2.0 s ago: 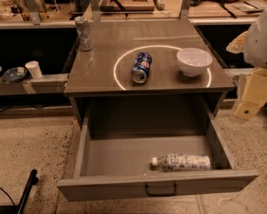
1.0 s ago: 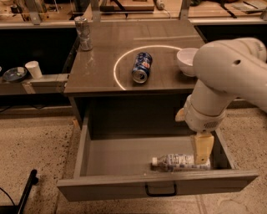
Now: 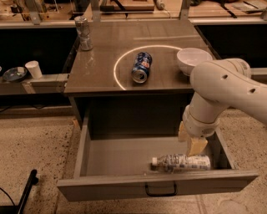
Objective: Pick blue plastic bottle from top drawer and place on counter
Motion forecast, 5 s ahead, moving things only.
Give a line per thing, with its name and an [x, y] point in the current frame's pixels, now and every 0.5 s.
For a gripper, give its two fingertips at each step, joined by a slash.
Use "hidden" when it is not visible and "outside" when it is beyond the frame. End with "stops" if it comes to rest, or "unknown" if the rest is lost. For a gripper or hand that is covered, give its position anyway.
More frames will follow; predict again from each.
clear plastic bottle: [182, 163] [182, 163] [182, 163] [182, 164] [181, 166] [180, 159] [179, 139] [177, 115] [172, 91] [167, 74] [166, 70]
blue Pepsi can: [142, 68] [142, 68] [142, 68] [142, 68] [142, 68] [142, 68] [142, 68] [142, 68] [142, 65] [143, 62] [144, 60]
robot gripper with yellow fingers: [189, 155]/[180, 140] [189, 162]/[179, 145] [189, 169]/[177, 150] [185, 172]/[172, 155] [183, 174]/[168, 158] [178, 169]/[168, 150] [176, 149]/[166, 130] [172, 123]/[166, 107] [163, 97]/[162, 83] [155, 78]/[159, 66] [155, 74]/[160, 63]

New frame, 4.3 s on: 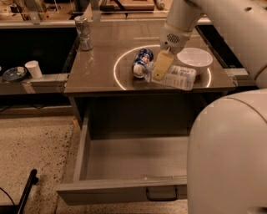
clear plastic bottle: [168, 76] [166, 71] [164, 67] [162, 63] [160, 57] [153, 55] [142, 55] [138, 56] [141, 55] [145, 57] [148, 60]
blue Pepsi can: [143, 63] [143, 61] [144, 58] [145, 55] [144, 55] [140, 53] [134, 50] [130, 48] stops
robot gripper with yellow fingers: [156, 79]/[159, 68] [155, 75]/[160, 64] [152, 69]/[160, 59] [149, 62]/[160, 54] [146, 53]/[161, 49] [138, 50]/[155, 48] [131, 48]/[148, 49] [127, 49]/[145, 50] [130, 48]/[149, 50] [134, 51]/[153, 52] [137, 54]/[156, 54]

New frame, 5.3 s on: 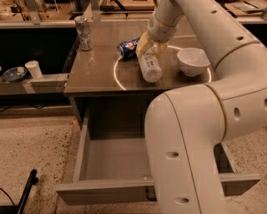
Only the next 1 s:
robot gripper with yellow fingers: [138, 56]/[158, 56] [136, 55]/[162, 56] [126, 49]/[173, 55]

